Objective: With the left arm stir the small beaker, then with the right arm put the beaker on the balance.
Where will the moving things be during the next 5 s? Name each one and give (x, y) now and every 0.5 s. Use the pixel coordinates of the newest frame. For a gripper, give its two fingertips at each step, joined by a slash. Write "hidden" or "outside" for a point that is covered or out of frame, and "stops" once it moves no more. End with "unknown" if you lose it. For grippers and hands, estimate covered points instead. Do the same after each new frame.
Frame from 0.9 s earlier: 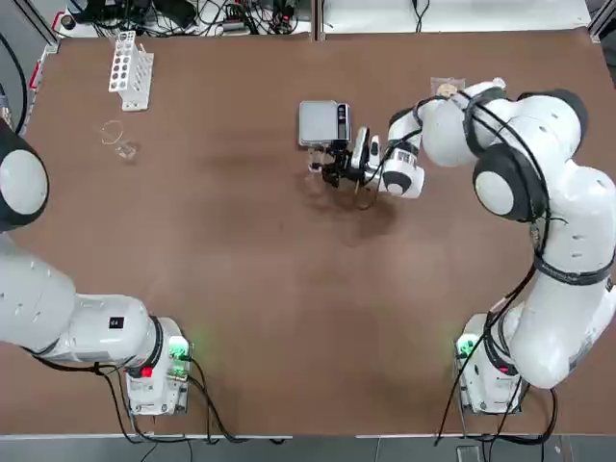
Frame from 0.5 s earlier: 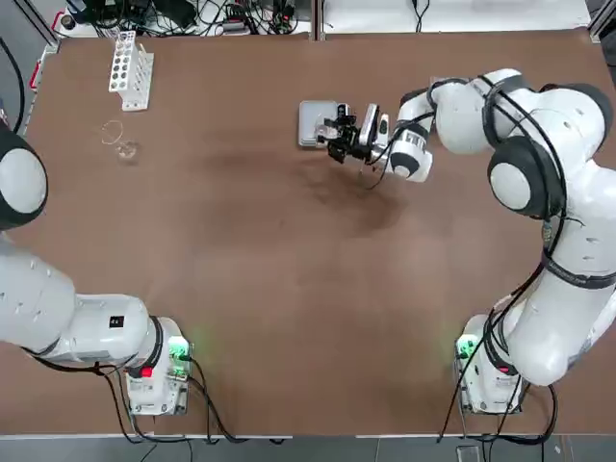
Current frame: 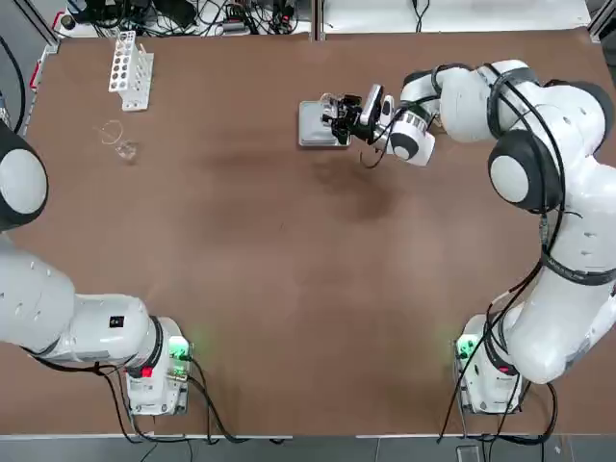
right gripper: (322, 117)/(329, 102) (320, 119)/(326, 105) (318, 119)/(326, 104) (318, 118)/(325, 104) (318, 121)/(330, 99) (325, 126)/(338, 102) (337, 115)/(348, 88) (348, 96)/(360, 70) (357, 75)/(371, 53) (363, 57)/(380, 43) (370, 42)/(389, 41)

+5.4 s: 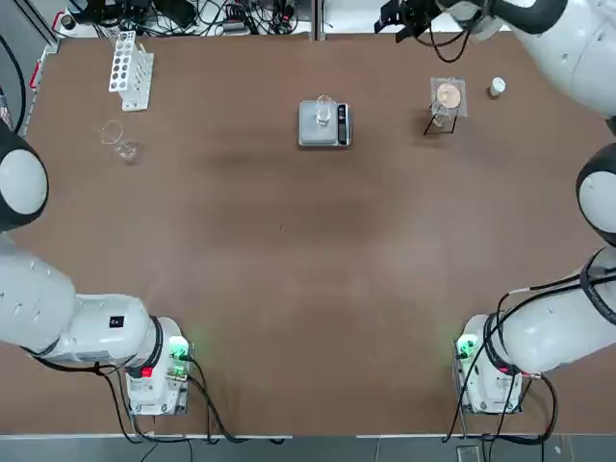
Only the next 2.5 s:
right gripper: (375, 30)/(397, 39) (406, 32)/(433, 43) (443, 23)/(475, 29) outside outside outside

